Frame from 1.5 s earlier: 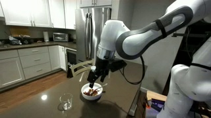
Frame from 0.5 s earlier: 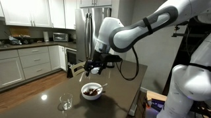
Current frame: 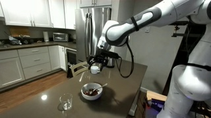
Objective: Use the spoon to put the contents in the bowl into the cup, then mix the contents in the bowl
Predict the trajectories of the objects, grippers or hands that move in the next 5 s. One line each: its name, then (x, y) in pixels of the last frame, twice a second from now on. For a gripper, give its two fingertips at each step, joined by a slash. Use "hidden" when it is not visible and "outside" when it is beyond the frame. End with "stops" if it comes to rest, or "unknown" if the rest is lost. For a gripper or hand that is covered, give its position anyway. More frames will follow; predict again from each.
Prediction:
gripper: (100, 71)/(90, 69) (105, 72)/(95, 69) (107, 73)/(98, 69) (107, 74)/(98, 70) (106, 73)/(98, 67) (106, 73)/(99, 67) (108, 77)/(103, 71) (109, 81)/(104, 75) (107, 83)/(102, 75) (107, 84)/(102, 76) (105, 82)/(101, 74)

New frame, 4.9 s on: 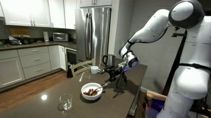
metal spoon: (98, 88) (98, 88) (98, 88) (97, 88) (96, 88) (95, 87) (95, 85) (94, 83) (95, 82) (96, 83) (97, 82)
gripper: (105, 82)/(101, 74) (106, 85)/(102, 77) (105, 87)/(102, 80) (103, 88)/(100, 83) (101, 87)/(100, 85) (100, 86)/(100, 86) (100, 83)/(100, 83) (101, 80)/(101, 80) (101, 79)/(101, 79) (103, 79)/(102, 79) (104, 79)/(104, 78)

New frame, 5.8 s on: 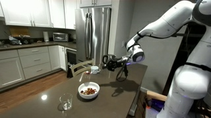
metal spoon: (95, 70) (94, 61) (94, 55) (96, 55) (98, 56) (99, 57) (99, 58) (100, 59) (100, 59) stops
gripper: (102, 69)/(102, 68) (101, 61)/(101, 60) (101, 55)/(101, 55) (102, 54)/(102, 54) (103, 56)/(103, 55) (104, 57)/(104, 57) (105, 58)/(105, 58) (105, 58)/(105, 58) (105, 59)/(105, 59) stops

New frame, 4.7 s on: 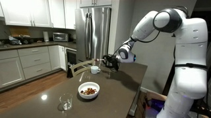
metal spoon: (101, 60) (102, 60) (101, 63) (101, 64) (100, 65) (99, 64) (98, 63) (100, 63) (100, 64) (99, 64) (98, 63)
gripper: (104, 59)/(104, 59) (106, 60)/(106, 59) (105, 62)/(105, 62) (104, 63)/(104, 63) (104, 64)/(104, 63) (103, 63)/(103, 63) (102, 62)/(102, 62) (104, 62)/(103, 61) (104, 64)/(104, 63) (103, 63)/(103, 63) (102, 63)/(102, 62)

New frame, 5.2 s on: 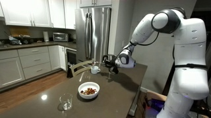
metal spoon: (98, 62) (100, 61) (101, 61) (102, 63) (101, 65) (101, 67) (101, 69) (101, 71) (102, 73) (102, 75) (101, 76)
gripper: (102, 62)/(102, 62) (104, 61)/(104, 61) (105, 61)/(105, 60) (105, 62)/(105, 62) (105, 65)/(105, 64) (105, 66)/(105, 66) (105, 67)/(105, 67) (106, 70)/(106, 70) (107, 73)/(107, 73) stops

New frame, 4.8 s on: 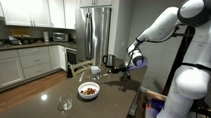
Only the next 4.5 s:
metal spoon: (102, 76) (101, 76) (99, 77) (98, 79) (97, 80) (97, 81) (95, 81) (95, 77) (95, 72) (95, 71)
gripper: (108, 73)/(107, 73) (107, 73)/(107, 73) (107, 72)/(107, 72) (105, 74)/(105, 74) (105, 77)/(105, 77) (104, 77)/(105, 77) (102, 76)/(103, 76) (103, 73)/(103, 74) (104, 67)/(104, 67) (103, 65)/(103, 65)

